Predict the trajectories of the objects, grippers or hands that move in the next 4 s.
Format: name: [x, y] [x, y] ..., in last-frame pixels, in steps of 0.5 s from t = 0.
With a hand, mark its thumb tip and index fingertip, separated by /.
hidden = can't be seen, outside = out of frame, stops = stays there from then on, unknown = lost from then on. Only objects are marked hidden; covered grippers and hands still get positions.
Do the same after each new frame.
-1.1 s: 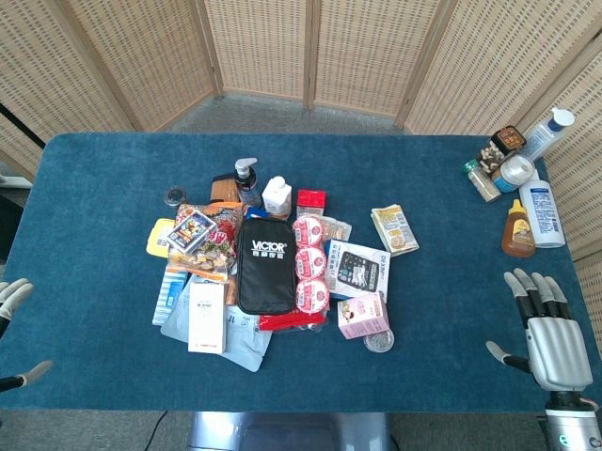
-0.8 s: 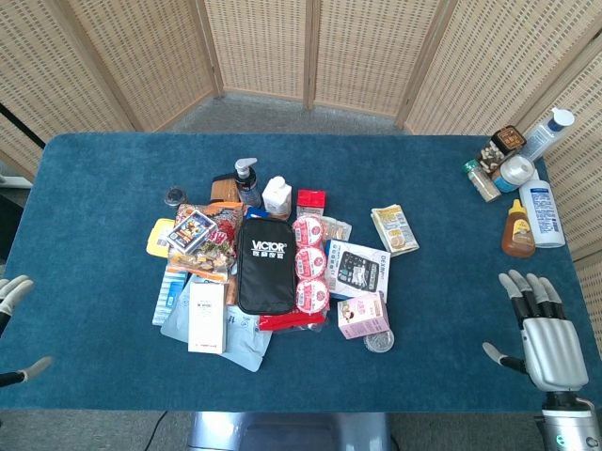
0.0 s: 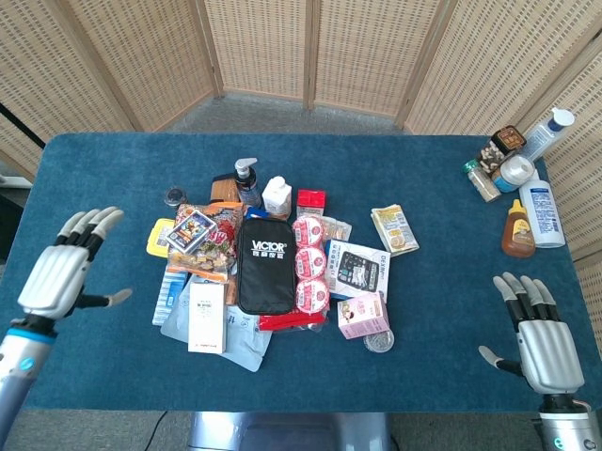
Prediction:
clear plastic box of playing cards: [191, 231] [191, 231] [191, 231] [189, 229] [187, 226] [187, 224] [185, 221] [179, 214] [176, 209]
left robot hand: [130, 292]/[121, 212] [184, 271]/[185, 196] [195, 259]/[197, 187] [192, 254]/[191, 185] [189, 251]/[188, 188] [187, 250]/[190, 197] [185, 245]/[186, 196] [181, 241]/[182, 187] [178, 240]/[181, 180]

